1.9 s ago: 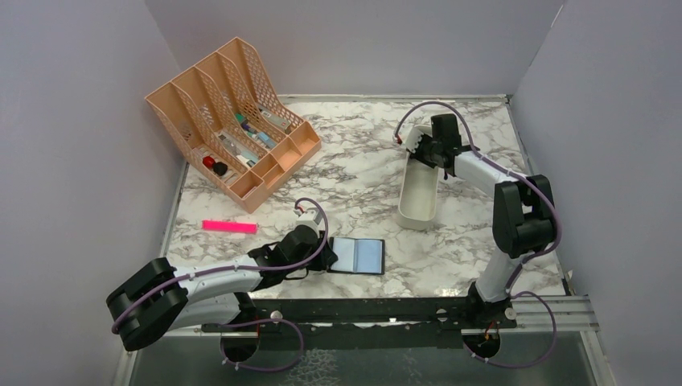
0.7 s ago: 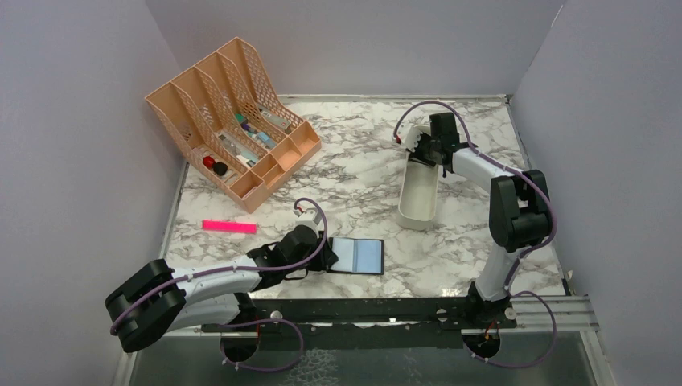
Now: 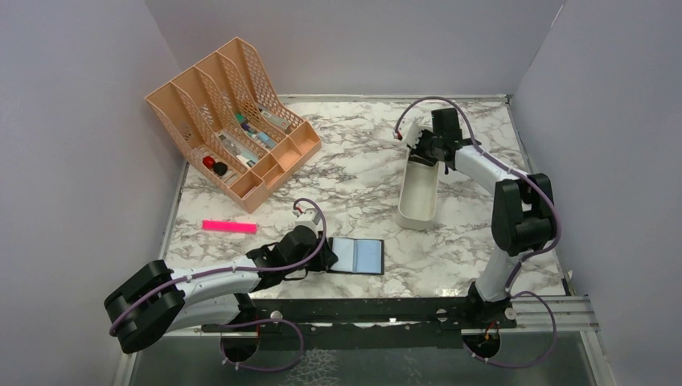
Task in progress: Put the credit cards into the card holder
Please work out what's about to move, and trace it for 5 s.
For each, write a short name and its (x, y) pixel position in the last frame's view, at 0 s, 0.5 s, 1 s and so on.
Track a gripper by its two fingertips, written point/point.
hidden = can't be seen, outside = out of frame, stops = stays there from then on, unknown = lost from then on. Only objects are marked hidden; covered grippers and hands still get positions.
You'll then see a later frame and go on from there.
silver credit card: hidden (427, 132) (407, 165) (380, 219) (365, 242) (358, 250) stops
robot's right gripper: (424, 150)/(424, 150) (428, 138)/(428, 138) (417, 152)/(417, 152) (387, 212)/(387, 212) (364, 242)/(364, 242) (364, 245)/(364, 245) stops

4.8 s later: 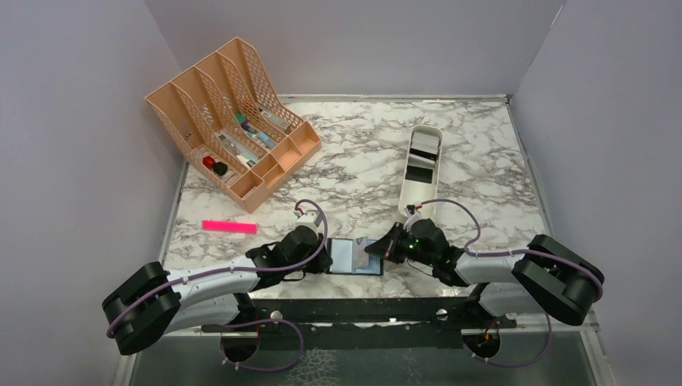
robot's right gripper: (366, 249)/(366, 249) (368, 247)/(368, 247) (368, 251)/(368, 251) (366, 250)/(366, 250) (367, 252)/(367, 252) (366, 253)/(366, 253) (362, 251)/(362, 251) (358, 253)/(359, 254) (360, 256)/(363, 257) (357, 255)/(357, 255) (353, 256)/(357, 257)

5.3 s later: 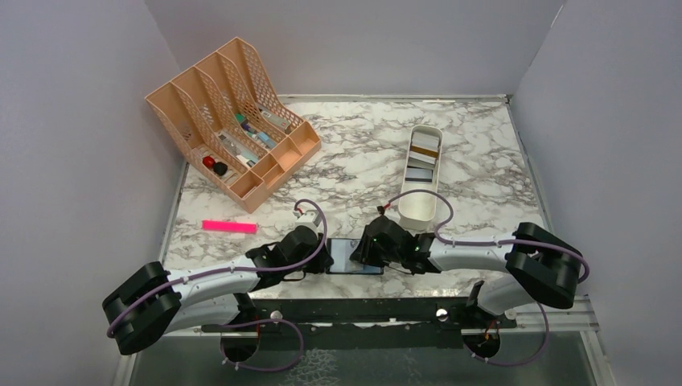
silver credit card: (353, 255) (351, 255) (349, 255) (346, 255) (342, 255) stops
robot's left gripper: (330, 260)/(333, 260) (331, 260)/(334, 260) (332, 260)/(335, 260) (331, 260)/(337, 260) (328, 260)/(337, 260) (330, 258)/(338, 259) (325, 252)/(336, 253) (317, 239)/(343, 245) (314, 227)/(341, 235) (307, 224)/(334, 232) (306, 224)/(334, 232)
robot's right gripper: (352, 257)/(359, 258) (354, 257)/(365, 259) (349, 258)/(357, 258) (345, 255)/(356, 254) (343, 255)/(355, 254) (340, 254)/(350, 253) (359, 211)/(370, 208) (410, 162)/(421, 156) (419, 166)/(427, 156) (420, 162)/(426, 154) (427, 148)/(432, 143)

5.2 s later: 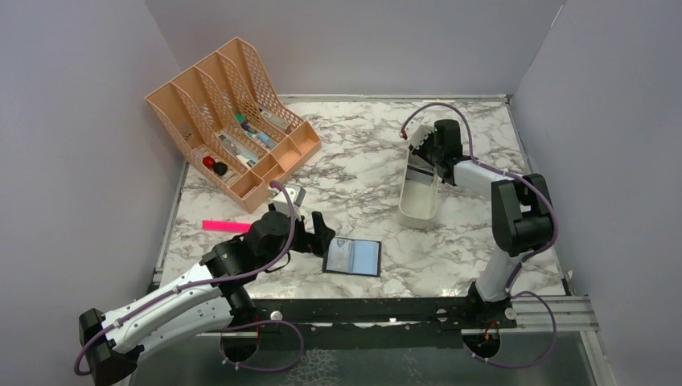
silver credit card: hidden hidden hidden hidden hidden hidden (420, 156) (407, 174) (393, 192) (395, 197) (380, 208)
robot's left gripper: (306, 224)/(333, 231) (305, 224)/(333, 231) (305, 224)/(333, 231) (304, 224)/(332, 231) (304, 224)/(332, 231) (304, 224)/(332, 231) (305, 225)/(332, 230) (328, 222)/(347, 224) (357, 209)/(367, 210) (386, 201)/(389, 202) (376, 207)/(376, 207)
robot's right gripper: (425, 151)/(430, 144) (419, 154)/(424, 144) (419, 155)/(423, 148) (421, 150)/(422, 149) (422, 149)/(422, 149) (422, 143)/(422, 143) (421, 140)/(421, 140) (412, 154)/(412, 154) (404, 187)/(404, 187) (405, 193)/(405, 193) (404, 201)/(405, 202)

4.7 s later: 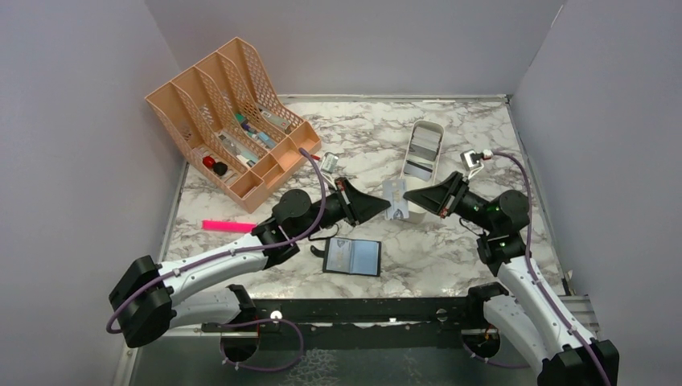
silver credit card: (395, 199) (370, 214) (355, 234) (342, 254) (345, 254) stops
robot's left gripper: (389, 200)/(389, 200) (365, 214)/(365, 214) (348, 240)/(348, 240) (342, 255)/(342, 255) stops
robot's right gripper: (405, 194)/(405, 194) (406, 203)/(409, 204) (398, 227)/(403, 230) (378, 255)/(385, 257) (373, 259)/(378, 260) stops

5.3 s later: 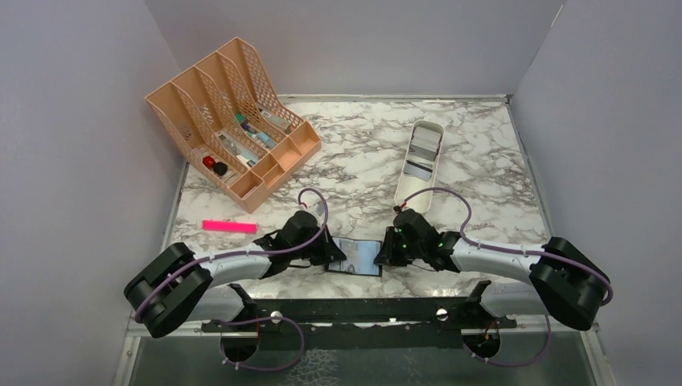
silver credit card: (347, 256) (350, 256) (352, 257) (356, 257) (361, 258) (365, 259) (367, 259) (368, 259) (359, 259) (346, 258) (347, 260)
robot's left gripper: (346, 257)/(346, 257) (348, 257)/(349, 257) (342, 256)/(352, 254) (345, 256)/(354, 255) (353, 257)/(361, 257) (361, 260)/(369, 260) (354, 255)/(365, 256) (331, 252)/(343, 252) (327, 257)/(333, 258) (333, 259)/(337, 259) (336, 260)/(340, 260)
robot's right gripper: (376, 260)/(378, 261) (376, 261)/(378, 261) (377, 259)/(382, 260) (378, 260)/(382, 261) (378, 261)/(381, 261) (377, 260)/(380, 261) (376, 258)/(383, 258) (370, 256)/(380, 257) (366, 258)/(375, 259) (358, 256)/(366, 257) (353, 256)/(361, 257)

